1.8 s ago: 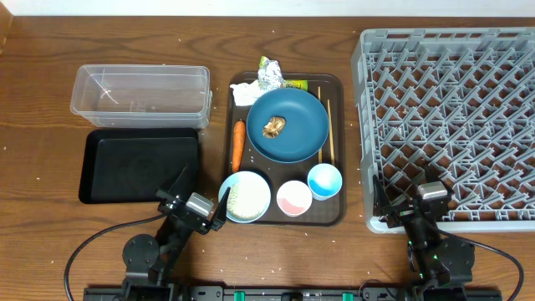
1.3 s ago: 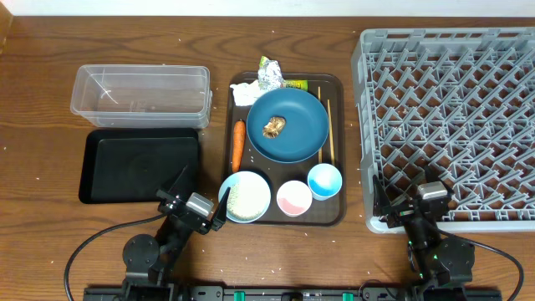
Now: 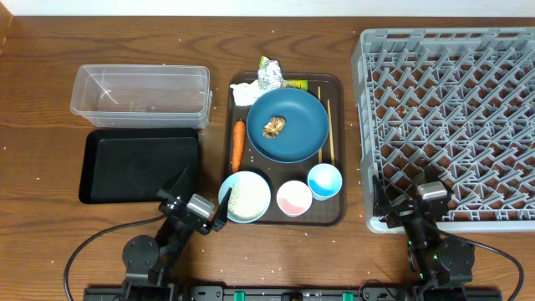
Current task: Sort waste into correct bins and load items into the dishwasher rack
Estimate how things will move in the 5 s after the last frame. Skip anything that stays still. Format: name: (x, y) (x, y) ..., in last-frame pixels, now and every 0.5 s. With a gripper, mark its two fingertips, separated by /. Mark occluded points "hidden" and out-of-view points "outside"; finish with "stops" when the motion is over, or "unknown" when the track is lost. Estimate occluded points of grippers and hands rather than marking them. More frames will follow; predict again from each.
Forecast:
pink cup: (294, 198) (294, 198) (294, 198) (294, 198) (294, 198) (294, 198) (287, 190) (279, 159) (298, 161) (301, 166) (303, 167)
left gripper: (189, 166)/(232, 188) (201, 165)/(240, 194) (197, 142)/(238, 164) (229, 158)/(252, 170) (261, 184)/(271, 189) (279, 195)/(288, 198) (277, 189)/(282, 192) (261, 151)/(266, 156) (278, 152)/(280, 155) (281, 156)/(283, 159) (283, 156)/(285, 159)
right gripper: (374, 176)/(426, 166) (369, 178)/(419, 166) (372, 165)/(413, 158) (368, 153)/(400, 153) (366, 152)/(396, 153) (367, 153)/(396, 154) (367, 154)/(396, 155) (359, 157)/(387, 151) (324, 178)/(342, 145) (301, 195)/(324, 151) (302, 195)/(324, 151)

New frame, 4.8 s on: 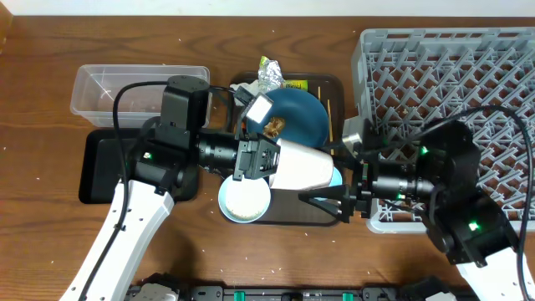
pink cup: (302, 166) (304, 168) (399, 152) (496, 162) (516, 172) (518, 181) (518, 184) (518, 184) (516, 186) (516, 186) hidden
left gripper: (282, 156)/(283, 159) (286, 156)/(287, 160) (273, 134)/(274, 138) (270, 130)/(270, 133) (272, 132)/(272, 136) (275, 135)/(275, 138) (285, 144)/(285, 147) (293, 154)/(293, 157) (288, 159)/(288, 164) (304, 184)/(315, 178) (304, 185)/(312, 184)
right gripper: (299, 196)/(323, 148) (305, 193)/(327, 156) (389, 168)/(420, 146) (475, 168)/(503, 152) outside outside outside (506, 166)/(525, 152) (525, 167)/(533, 157) (474, 140)/(500, 133) (465, 140)/(493, 135)

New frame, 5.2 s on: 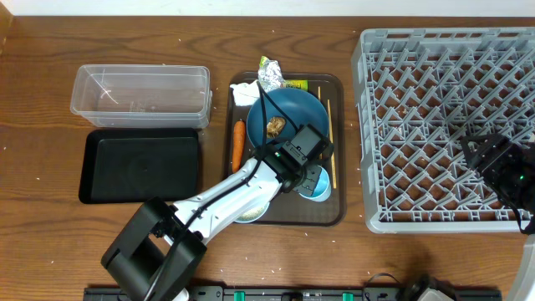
light blue cup: (314, 183) (305, 162) (300, 152) (301, 161) (333, 152) (431, 147) (479, 176) (471, 182) (473, 180) (478, 177) (484, 173)
left gripper: (304, 186)/(311, 186) (294, 157)/(296, 160) (287, 140)/(286, 144) (286, 145)/(285, 151) (288, 145)/(286, 152) (295, 141)/(295, 145) stops
right gripper: (462, 140)/(491, 136) (411, 149)/(436, 140) (357, 168)/(377, 145) (315, 191)/(328, 150) (336, 175)/(357, 143) (420, 160)/(451, 135) (464, 175)/(494, 152) (461, 175)/(492, 152) (468, 170)/(497, 149) (478, 165)/(501, 147) (484, 162)/(503, 147)

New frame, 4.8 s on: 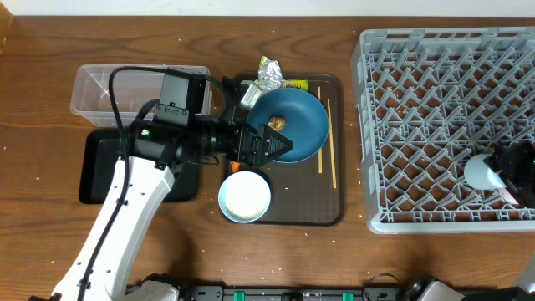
light blue cup: (485, 172) (482, 176) (469, 179) (461, 181) stops
dark blue plate: (288, 125) (288, 125) (288, 125) (288, 125) (288, 125) (288, 125) (291, 125) (290, 127) (275, 135) (260, 142) (156, 140)
brown food scrap: (273, 127) (273, 127) (273, 127) (273, 127) (273, 127) (274, 127) (277, 127) (279, 129) (280, 137) (280, 145) hidden
left gripper: (293, 143)/(293, 147) (293, 143)/(293, 147) (287, 144)/(287, 148) (272, 149)/(275, 154) (249, 150)/(261, 152) (256, 134)/(269, 135) (257, 134)/(268, 135) (256, 135)/(264, 136) (242, 140)/(250, 141) (228, 144)/(237, 146) (141, 140)/(148, 138)
right gripper: (485, 161)/(503, 146) (483, 165)/(502, 147) (466, 152)/(490, 141) (437, 143)/(466, 138) (409, 146)/(440, 142) (410, 148)/(440, 143) stops

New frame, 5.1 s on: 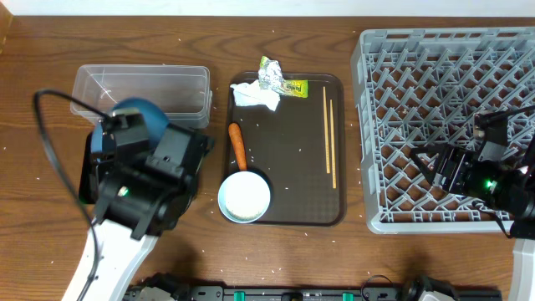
dark blue plate: (131, 139) (135, 139) (132, 138) (238, 133) (310, 143) (360, 131) (486, 64) (502, 73) (517, 82) (515, 73) (510, 76)
left gripper: (120, 139)/(127, 136) (115, 131)/(116, 127) (110, 130)/(112, 126) (202, 145)/(206, 142) (261, 154)/(267, 147) (278, 157)/(289, 133) (269, 168)/(285, 141) (267, 173)/(282, 145) (265, 178)/(279, 150) (264, 181)/(278, 153) (263, 183)/(278, 155)
right gripper: (411, 151)/(441, 147) (411, 151)/(441, 147) (411, 151)/(441, 147) (380, 159)/(406, 148) (351, 162)/(369, 144) (391, 118)/(397, 120) (492, 71)/(500, 67) (507, 61)/(515, 57) (522, 51)/(529, 47) (525, 39)/(533, 36) (522, 34)/(532, 29)

